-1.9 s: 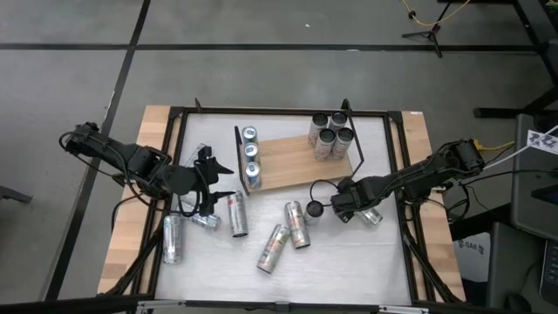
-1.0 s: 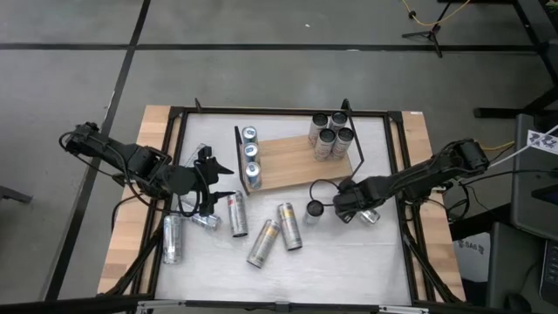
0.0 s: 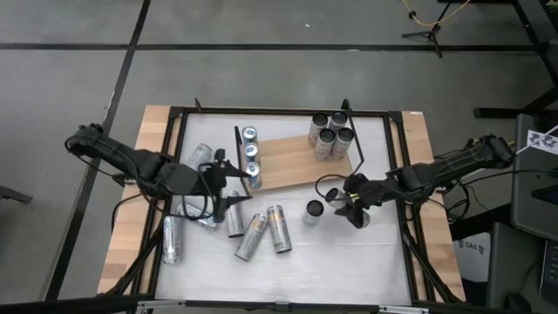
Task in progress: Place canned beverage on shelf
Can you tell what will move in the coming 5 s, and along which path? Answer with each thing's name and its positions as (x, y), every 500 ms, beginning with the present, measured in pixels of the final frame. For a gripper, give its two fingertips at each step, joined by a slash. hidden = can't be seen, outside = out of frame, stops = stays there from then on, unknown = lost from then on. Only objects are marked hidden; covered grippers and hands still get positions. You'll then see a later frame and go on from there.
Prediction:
silver can with black lid: (349, 208) (349, 218) (344, 236) (330, 247) (319, 252) (313, 250) (306, 249) stops
robot's left gripper: (252, 177)/(253, 196) (273, 189)/(274, 209) (290, 206)/(288, 227) (294, 208)/(292, 229) (294, 209)/(292, 230) (298, 212)/(296, 233) (302, 214)/(300, 233) (299, 215)/(295, 242) (303, 224)/(299, 250) (306, 227)/(302, 252) (307, 231)/(303, 257)
robot's right gripper: (335, 213)/(338, 201) (339, 225)/(339, 210) (337, 245)/(335, 228) (325, 259)/(322, 241) (312, 259)/(311, 243) (300, 255)/(300, 239) stops

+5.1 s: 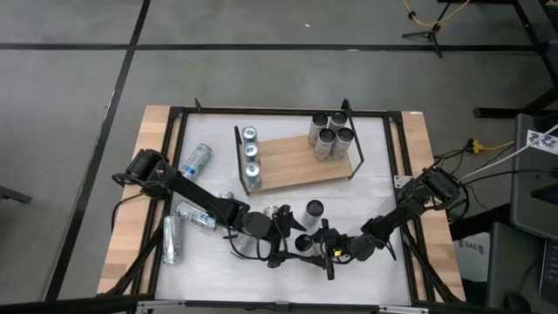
silver can with black lid: (304, 247) (299, 252) (298, 251) (298, 250) (298, 250) (297, 250) (302, 251) (306, 252) (311, 246) (316, 218) (321, 189)
robot's left gripper: (307, 231)/(303, 256) (306, 236)/(301, 261) (306, 237)/(301, 262) (306, 239)/(300, 262) (305, 241)/(301, 260) (304, 243)/(301, 258) (305, 249)/(300, 265) (313, 251)/(308, 268) (316, 236)/(312, 254) (324, 217)/(321, 234) (324, 170)/(324, 186)
robot's right gripper: (300, 256)/(300, 242) (294, 260)/(293, 244) (294, 260)/(293, 244) (294, 260)/(293, 244) (293, 258)/(293, 243) (294, 264)/(293, 245) (302, 282)/(296, 259) (307, 275)/(302, 251) (307, 267)/(304, 243) (312, 265)/(310, 242) (317, 264)/(315, 242)

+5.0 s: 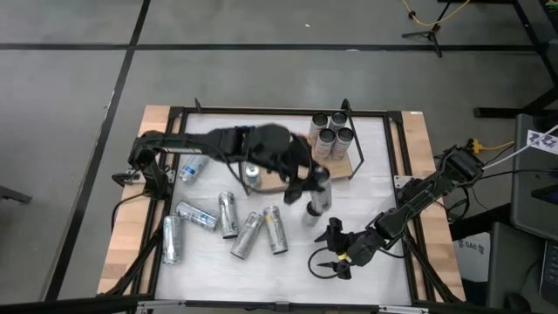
silver can with black lid: (321, 189) (310, 160) (299, 130) (299, 131) stops
robot's left gripper: (324, 170)/(324, 186) (311, 115)/(314, 129) (303, 115)/(306, 128) (301, 119)/(303, 131) (303, 120)/(305, 133) (302, 118)/(304, 131) (302, 118)/(305, 133) (302, 118)/(305, 132) (301, 117)/(304, 131) (302, 115)/(305, 133) (302, 111)/(307, 129)

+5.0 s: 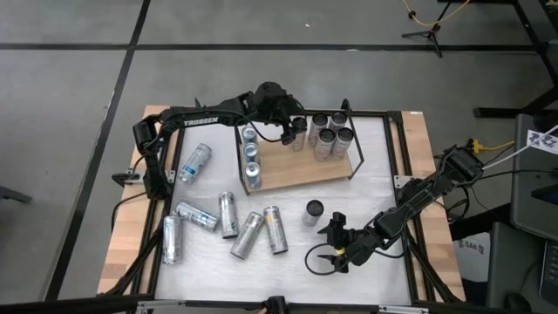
robot's left gripper: (302, 111)/(307, 129) (300, 103)/(304, 124) (274, 135)/(278, 155) (255, 177)/(262, 197) (263, 199)/(265, 222) (285, 213)/(278, 238) (289, 227)/(276, 246) (283, 229)/(267, 243) (285, 226)/(271, 239) (286, 228)/(274, 238) (285, 229)/(276, 241)

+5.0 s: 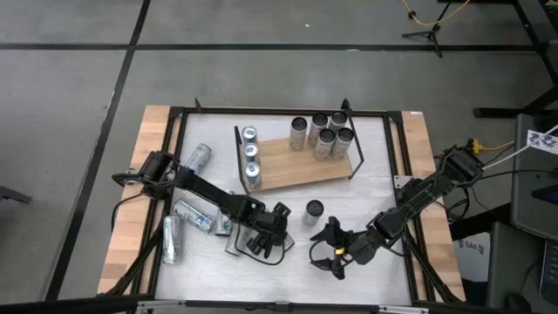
silver can with black lid: (279, 230) (283, 237) (293, 240) (303, 243) (312, 246) (316, 243) stops
robot's left gripper: (285, 229)/(276, 241) (290, 232)/(282, 246) (302, 239)/(295, 254) (315, 242)/(307, 257) (322, 240)/(314, 256) (324, 238)/(318, 254) stops
robot's right gripper: (310, 262)/(310, 240) (309, 263)/(308, 241) (308, 275)/(302, 250) (318, 269)/(311, 241) (330, 260)/(323, 232) (331, 262)/(323, 234) (329, 261)/(322, 233) (324, 262)/(318, 235) (324, 259)/(318, 235) (323, 257)/(319, 238) (324, 258)/(319, 240)

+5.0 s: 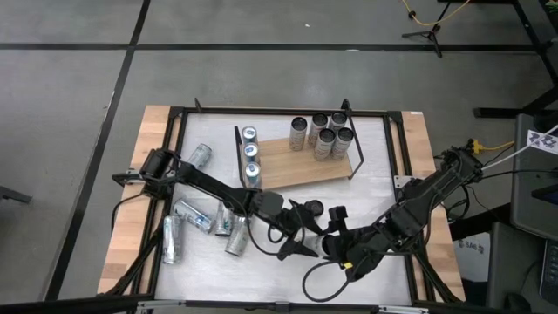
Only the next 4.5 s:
silver can with black lid: (319, 245) (317, 251) (319, 233) (321, 210) (316, 176) (309, 146) stops
robot's left gripper: (326, 237)/(318, 255) (318, 245)/(307, 263) (307, 244)/(298, 263) (299, 231)/(292, 252) (284, 207)/(279, 229) (256, 178)/(254, 201) (251, 176)/(250, 199) (251, 182)/(248, 205) stops
robot's right gripper: (324, 258)/(319, 240) (324, 261)/(319, 242) (333, 258)/(326, 238) (333, 221)/(327, 202) (321, 170)/(317, 153) (311, 151)/(308, 136) (305, 154)/(302, 140) stops

